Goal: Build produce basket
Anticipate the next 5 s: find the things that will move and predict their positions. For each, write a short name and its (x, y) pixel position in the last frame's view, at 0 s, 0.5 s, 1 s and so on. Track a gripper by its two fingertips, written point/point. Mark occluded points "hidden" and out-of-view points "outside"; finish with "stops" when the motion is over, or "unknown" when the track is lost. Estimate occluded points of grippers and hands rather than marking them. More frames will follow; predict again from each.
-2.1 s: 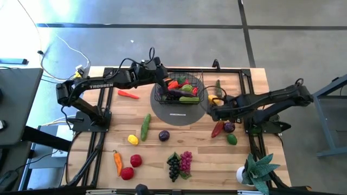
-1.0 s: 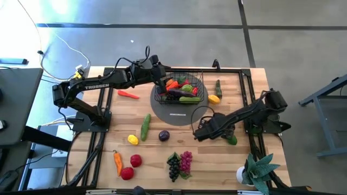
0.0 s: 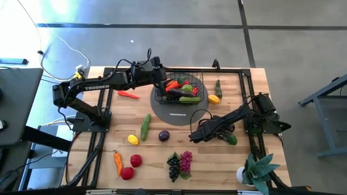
dark red pepper: hidden hidden hidden hidden (196, 82) (189, 79) (191, 83) (194, 86) (195, 88) stops
robot's left gripper: (172, 70)/(173, 78) (172, 70)/(173, 78) (171, 70)/(173, 78) (168, 73)/(169, 81) (160, 72)/(162, 79) (157, 73)/(160, 80) (152, 84)/(155, 90) (146, 105)/(150, 110) (130, 119)/(134, 125) (123, 132)/(128, 137) (123, 143)/(128, 149)
robot's right gripper: (212, 130)/(219, 133) (215, 131)/(217, 131) (211, 124)/(213, 124) (207, 106)/(209, 106) (198, 89)/(200, 89) (194, 84)/(196, 82) (193, 82)/(200, 77) (195, 80)/(201, 74) stops

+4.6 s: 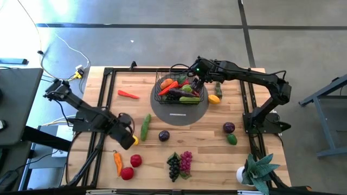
yellow lemon: (133, 140) (133, 140) (133, 140) (133, 140) hidden hidden hidden hidden hidden (150, 116) (157, 102)
robot's left gripper: (121, 134)/(127, 139) (122, 144)/(127, 149) (125, 140)/(128, 147) (133, 137)/(130, 144) (133, 136)/(128, 143) (135, 137)/(130, 143) (134, 139)/(131, 143) (135, 141)/(133, 144) (136, 136)/(136, 140) (147, 119)/(148, 123) (157, 99)/(158, 103)
robot's right gripper: (195, 80)/(200, 73) (195, 80)/(200, 73) (194, 80)/(200, 73) (194, 80)/(200, 74) (194, 81)/(200, 74) (194, 81)/(200, 74) (194, 81)/(200, 74) (194, 81)/(200, 74) (192, 86)/(196, 80) stops

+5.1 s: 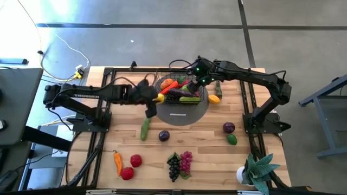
yellow lemon: (159, 98) (165, 82) (169, 78) stops
robot's left gripper: (159, 96)/(160, 100) (164, 81)/(165, 84) (168, 76)/(170, 80) (172, 74)/(174, 81) (170, 72)/(174, 80) (167, 69)/(172, 77) (164, 68)/(169, 76) (169, 78)/(172, 88) (168, 79)/(172, 88) (167, 79)/(172, 88) (166, 82)/(170, 91)
robot's right gripper: (189, 87)/(196, 81) (188, 87)/(197, 80) (192, 95)/(203, 89) (199, 106)/(211, 100) (207, 109)/(219, 101) (213, 115)/(224, 105) (222, 121)/(234, 112) (224, 126)/(236, 119) (224, 129)/(236, 123) (223, 130)/(233, 125) (223, 128)/(230, 125)

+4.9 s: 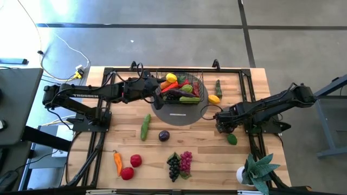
dark purple plum: hidden hidden hidden hidden (196, 84) (194, 83) (191, 84) (187, 84) (183, 85) (179, 85) (179, 85)
dark purple plum: (164, 136) (164, 136) (164, 136) (164, 136) (164, 136) (164, 136) (164, 136) (165, 136) (166, 136) (167, 136) (171, 137)
robot's left gripper: (166, 81)/(171, 90) (164, 84)/(168, 93) (166, 93)/(169, 102) (159, 95)/(162, 105) (157, 98)/(162, 106) (159, 111)/(161, 121) (159, 119)/(159, 130) (163, 126)/(163, 137) (165, 131)/(165, 142) (165, 131)/(165, 141) (168, 132)/(169, 142)
robot's right gripper: (224, 129)/(232, 125) (214, 124)/(221, 121) (205, 115)/(213, 112) (197, 105)/(203, 103) (192, 86)/(198, 82) (191, 84)/(196, 78) (188, 88)/(193, 80) stops

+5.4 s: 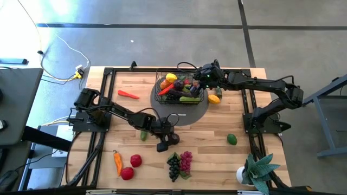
dark purple plum: (174, 139) (178, 142) (178, 143) (178, 142) (178, 142) (176, 139) (175, 136) (172, 115) (170, 94) (167, 81) (168, 82)
robot's left gripper: (171, 134)/(171, 144) (175, 135)/(175, 145) (179, 134)/(178, 145) (181, 136)/(180, 146) (180, 135)/(180, 145) (178, 135)/(178, 143) (176, 131)/(176, 139) (176, 112)/(176, 120) (170, 83)/(172, 91) (167, 75)/(170, 85) (168, 76)/(172, 85)
robot's right gripper: (186, 87)/(192, 78) (186, 88)/(193, 78) (186, 88)/(193, 79) (186, 88)/(193, 79) (187, 88)/(193, 79) (186, 89)/(193, 80) (186, 89)/(193, 80) (189, 88)/(196, 80) (193, 91)/(202, 86) (201, 94)/(210, 89) (210, 96)/(220, 88)

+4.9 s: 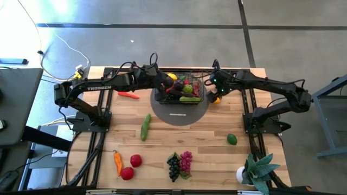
robot's left gripper: (168, 76)/(171, 86) (168, 75)/(172, 84) (169, 77)/(173, 85) (172, 76)/(176, 84) (175, 73)/(179, 81) (175, 75)/(179, 82) (171, 74)/(177, 81) (171, 73)/(177, 83) (167, 77)/(174, 87) (161, 85)/(168, 95) (164, 90)/(169, 100)
robot's right gripper: (209, 96)/(219, 89) (212, 96)/(221, 88) (212, 100)/(218, 91) (214, 102)/(221, 93) (208, 101)/(216, 93) (207, 99)/(217, 94) (206, 99)/(217, 94) (206, 99)/(217, 94) (206, 99)/(217, 94) (200, 92)/(210, 87) (210, 91)/(220, 84)

